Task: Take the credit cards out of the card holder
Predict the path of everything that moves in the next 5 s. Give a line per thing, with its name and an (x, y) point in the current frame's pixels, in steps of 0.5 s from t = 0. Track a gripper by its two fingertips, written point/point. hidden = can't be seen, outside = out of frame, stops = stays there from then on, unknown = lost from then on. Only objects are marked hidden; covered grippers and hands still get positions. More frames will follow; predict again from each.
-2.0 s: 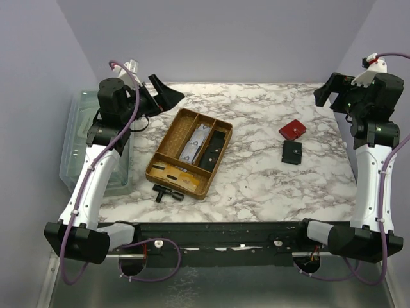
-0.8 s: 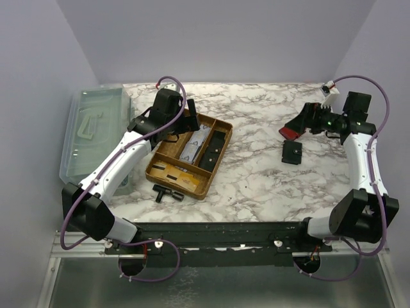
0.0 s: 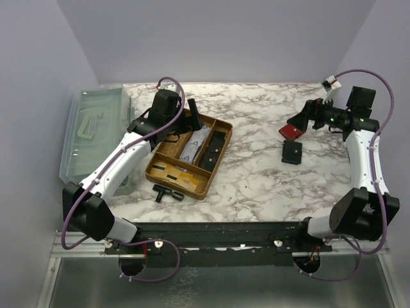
left gripper: (201, 127)/(197, 130) (204, 124)/(200, 128) (207, 122)/(203, 126) (210, 122)/(205, 125) (211, 122)/(206, 126) (212, 123)/(208, 127) (212, 126)/(208, 130) (212, 128)/(208, 132) stops
right gripper: (287, 121)/(302, 130) (291, 123)/(305, 130) (291, 121)/(305, 126) (295, 121)/(308, 124) (297, 126)/(307, 126) (294, 130)/(303, 126) (293, 130)/(302, 126) (291, 127)/(301, 126) (295, 125)/(303, 128) (300, 127)/(306, 133) (299, 127)/(303, 132)

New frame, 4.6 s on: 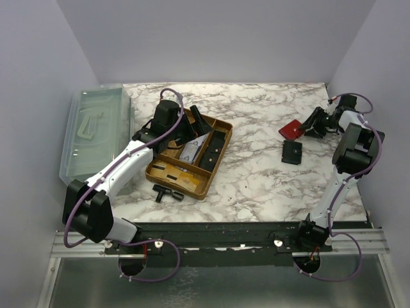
red card holder: (292, 130) (291, 129) (290, 129) (289, 129) (287, 128) (284, 127) (279, 127) (270, 127) (260, 128) (258, 127) (258, 131)
left gripper: (213, 130)/(208, 133) (213, 130)/(208, 133) (214, 130)/(209, 133) (216, 130)/(211, 133) (218, 130)/(214, 133) (223, 128)/(219, 131) (233, 128)/(229, 131) (245, 132)/(242, 135) (256, 136)/(254, 138) (258, 138)/(256, 139) (258, 139)/(256, 140)
right gripper: (299, 129)/(305, 134) (299, 127)/(302, 131) (299, 126)/(301, 130) (298, 127)/(299, 129) (296, 126)/(297, 127) (293, 123)/(293, 124) (286, 121)/(287, 122) (277, 120)/(277, 121) (267, 119)/(267, 120) (265, 118)/(265, 119) (264, 121)/(265, 123)

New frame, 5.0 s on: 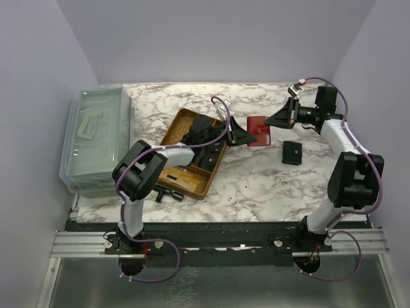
red card holder: (258, 131) (256, 137) (253, 140) (252, 143) (252, 145) (252, 145) (253, 145) (254, 146) (254, 146) (254, 147) (252, 150)
left gripper: (258, 139)/(256, 141) (255, 144)/(254, 146) (254, 146)/(252, 147) (253, 148)/(251, 149) (253, 149)/(252, 150) (254, 150)/(252, 151) (254, 150)/(253, 152) (255, 151)/(254, 152) stops
right gripper: (264, 121)/(265, 123) (265, 121)/(267, 123) (268, 122)/(267, 135) (268, 125)/(267, 144) (267, 126)/(266, 147) (264, 129)/(264, 150) (261, 132)/(263, 152) (258, 133)/(262, 154) (258, 135)/(262, 152) (256, 138)/(260, 151) (254, 145)/(256, 151)

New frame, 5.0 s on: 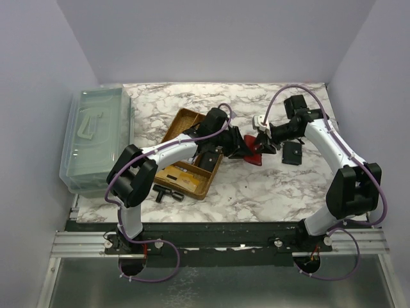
red card holder: (252, 150) (249, 155) (247, 155) (247, 151) (247, 141) (247, 134) (247, 133) (247, 133) (250, 131) (252, 128) (254, 125)
left gripper: (253, 153)/(252, 155) (250, 157)/(249, 158) (249, 158)/(247, 159) (248, 155)/(246, 157) (247, 147)/(246, 148) (248, 142)/(246, 144) (247, 142)/(246, 144) (248, 142)/(246, 143) (250, 140)/(249, 141) (252, 138)/(250, 139) (253, 135)/(252, 137)
right gripper: (254, 145)/(256, 151) (251, 150)/(252, 153) (252, 151)/(253, 153) (255, 158)/(256, 160) (253, 157)/(253, 161) (250, 148)/(251, 153) (254, 141)/(255, 144) (258, 138)/(259, 140) (260, 138)/(260, 140) (261, 139)/(262, 141) (263, 135)/(264, 137)

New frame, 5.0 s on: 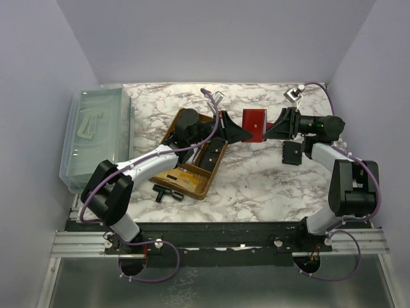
red card holder: (254, 125) (254, 124) (253, 122) (254, 111) (253, 120) (254, 122) (251, 121) (248, 123) stops
left gripper: (253, 135)/(252, 137) (253, 135)/(251, 136) (250, 132)/(248, 134) (247, 128)/(243, 131) (246, 120)/(243, 124) (245, 118)/(242, 122) (252, 121)/(248, 125) (247, 125)/(244, 128) (242, 127)/(239, 130) stops
right gripper: (263, 135)/(264, 137) (263, 133)/(264, 135) (261, 131)/(262, 133) (262, 121)/(262, 122) (264, 128)/(264, 129) (265, 129)/(266, 130) (264, 129)/(264, 131) (262, 132)/(262, 133) stops

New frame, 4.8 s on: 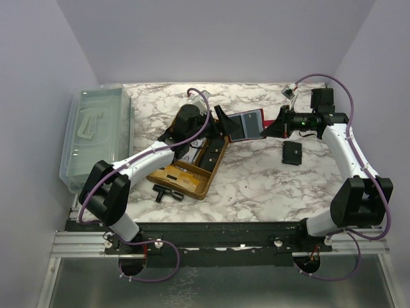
red card holder: (246, 125) (246, 125) (245, 125) (245, 127) (246, 128) (245, 129) (242, 134) (246, 142) (249, 148) stops
left gripper: (241, 127)/(238, 130) (239, 128)/(236, 131) (238, 128)/(235, 131) (241, 126)/(239, 128) (242, 127)/(240, 130) (239, 131)/(238, 133) (240, 133)/(239, 134) (246, 139)/(245, 141) (251, 145)/(250, 146) stops
right gripper: (260, 133)/(261, 134) (260, 133)/(260, 134) (259, 133)/(260, 134) (259, 134)/(260, 136) (259, 135)/(260, 137) (259, 136)/(260, 137) (262, 134)/(264, 136) (258, 142)/(260, 144) (255, 148)/(257, 151) stops

